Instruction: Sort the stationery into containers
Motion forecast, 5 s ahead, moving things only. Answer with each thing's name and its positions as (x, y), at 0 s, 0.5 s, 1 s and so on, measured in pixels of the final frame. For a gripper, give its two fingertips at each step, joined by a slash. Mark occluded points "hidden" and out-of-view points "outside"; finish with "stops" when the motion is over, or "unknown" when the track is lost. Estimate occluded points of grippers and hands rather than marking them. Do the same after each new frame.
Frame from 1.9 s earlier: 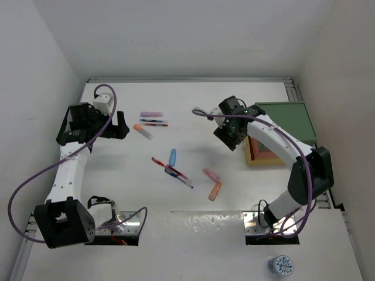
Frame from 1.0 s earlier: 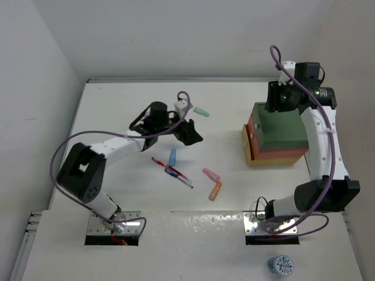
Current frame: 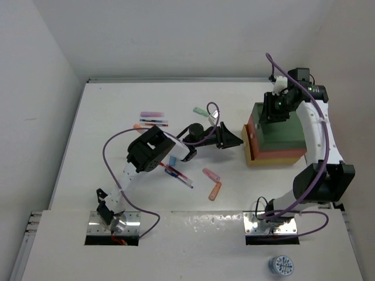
yellow drawer: (267, 145) (267, 145) (267, 145) (267, 145) (265, 145) (262, 146) (254, 146) (244, 146) stops
left gripper: (243, 143)/(243, 141) (243, 144)/(243, 142) (244, 146)/(245, 143) (245, 145)/(246, 143) (245, 145)/(246, 143) (242, 146)/(242, 144) (234, 146)/(234, 145) (223, 146)/(223, 145) (220, 141)/(221, 138) (198, 128)/(204, 122) (160, 146)/(174, 136)

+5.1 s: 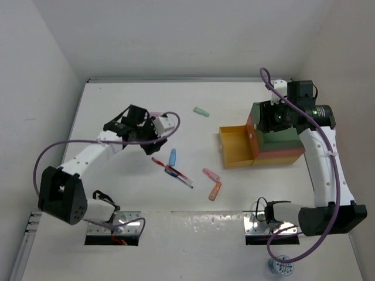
red ballpoint pen: (166, 167) (166, 167) (166, 167) (165, 169) (165, 172) (201, 139) (230, 138) (236, 143) (234, 149) stops
blue ballpoint pen: (179, 179) (179, 179) (179, 179) (177, 183) (169, 201) (169, 203) (169, 203) (169, 203) (169, 203) (169, 203) hidden
left gripper: (149, 155)/(164, 143) (147, 165)/(159, 159) (149, 168)/(160, 162) (154, 168)/(159, 165) (158, 172)/(161, 169) (192, 145)/(196, 142) (228, 143)/(230, 141) (233, 144)/(237, 142) (216, 149)/(226, 149) (162, 186)/(180, 183) (156, 203)/(176, 203)
right gripper: (258, 127)/(265, 133) (257, 133)/(264, 138) (257, 135)/(264, 139) (257, 135)/(264, 139) (256, 135)/(263, 139) (256, 133)/(264, 137) (261, 124)/(270, 128) stops

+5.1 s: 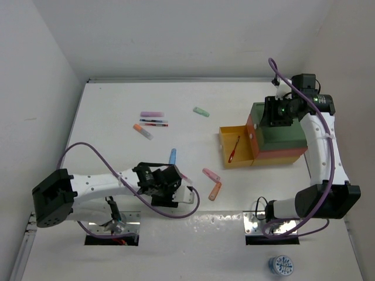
blue ballpoint pen: hidden hidden hidden hidden (233, 139) (242, 140) (244, 151) (244, 151) hidden hidden hidden
pink-red pen with clear cap: (179, 174) (179, 174) (179, 174) (179, 174) (179, 174) (179, 174) (179, 174) (179, 174) (179, 174) (179, 174) (185, 168)
left gripper: (156, 205)/(176, 206) (164, 206)/(177, 207) (177, 196)/(182, 195) (218, 159)/(222, 156) (233, 140)/(236, 138) (238, 136)/(243, 136) (217, 129)/(226, 128) (141, 105)/(151, 95) (126, 133)/(134, 126) (121, 136)/(129, 130) (120, 139)/(128, 133)
right gripper: (260, 123)/(268, 126) (260, 124)/(269, 127) (261, 125)/(269, 129) (261, 126)/(269, 129) (261, 126)/(269, 129) (261, 125)/(269, 128) (252, 126)/(260, 130) (210, 146)/(219, 153) (175, 165)/(188, 179) (172, 169)/(182, 179) (183, 168)/(187, 172)

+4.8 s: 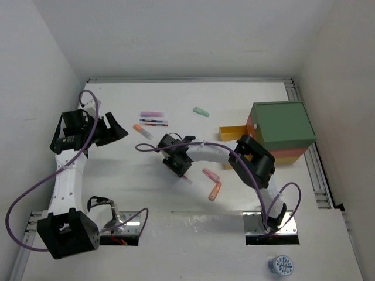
pink-red pen with clear cap: (179, 174) (197, 160) (234, 146) (237, 147) hidden hidden hidden hidden hidden hidden hidden
orange-red pen with clear cap: (154, 125) (154, 125) (154, 125) (154, 125) (154, 125) (154, 125) (154, 125) (155, 128) (184, 126) (217, 125) (232, 133)
orange-capped grey highlighter: (143, 132) (143, 132) (143, 132) (143, 132) (143, 132) (143, 132) (143, 132) (142, 133) (142, 142) (141, 150) (141, 150)
left gripper: (120, 139)/(128, 134) (120, 137)/(128, 130) (128, 132)/(136, 125) (132, 129)/(140, 123) (140, 122)/(150, 120) (144, 121)/(155, 122) (147, 123)/(158, 126) (151, 129)/(156, 130) (181, 128)/(186, 127) (215, 128)/(218, 125) (231, 134)/(235, 132)
right gripper: (175, 172)/(180, 177) (197, 160)/(200, 162) (232, 145)/(236, 146) (234, 145)/(238, 145) (224, 137)/(234, 135) (223, 135)/(234, 132) (225, 136)/(236, 133) (226, 138)/(237, 135) (235, 125)/(244, 125) (247, 112)/(255, 115) (258, 111)/(266, 115)

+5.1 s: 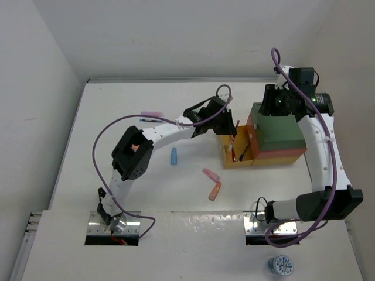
orange-red pen with clear cap: (233, 136) (241, 146) stops
blue pen with clear cap: (154, 121) (154, 121) (154, 121) (154, 121) (154, 121) (154, 125) (154, 131) (163, 138) (203, 114) (236, 134) (241, 143)
left gripper: (233, 135)/(237, 133) (219, 132)/(228, 131) (136, 112)/(152, 106) (135, 116)/(153, 111) (137, 120)/(156, 114) (138, 124)/(156, 118) (140, 130)/(154, 126) (160, 135)/(165, 134) (202, 111)/(205, 109) (235, 128)/(238, 126) (229, 129)/(236, 128)
right gripper: (259, 112)/(267, 116) (257, 112)/(265, 116) (255, 113)/(263, 116) (254, 114)/(262, 117) (254, 114)/(262, 117) (253, 114)/(261, 117) (253, 114)/(261, 117) (253, 114)/(261, 117) (254, 114)/(262, 117) (260, 114)/(266, 117) (264, 121)/(268, 124)

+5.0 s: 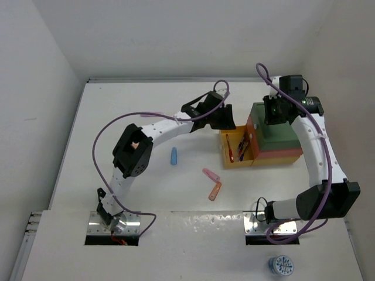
yellow drawer: (244, 146) (244, 146) (244, 146) (253, 146) (263, 145) (267, 145) stops
red ballpoint pen: (230, 148) (230, 148) (230, 148) (238, 147) hidden hidden hidden hidden hidden hidden hidden
left gripper: (229, 129)/(236, 128) (199, 132)/(204, 131) (211, 147)/(214, 146) (231, 147)/(233, 146) (242, 149)/(244, 147) (245, 145)/(246, 143) (243, 135)/(243, 133) (247, 135)/(247, 133) (250, 138)/(251, 136) (253, 139)/(254, 137) (248, 144)/(249, 142)

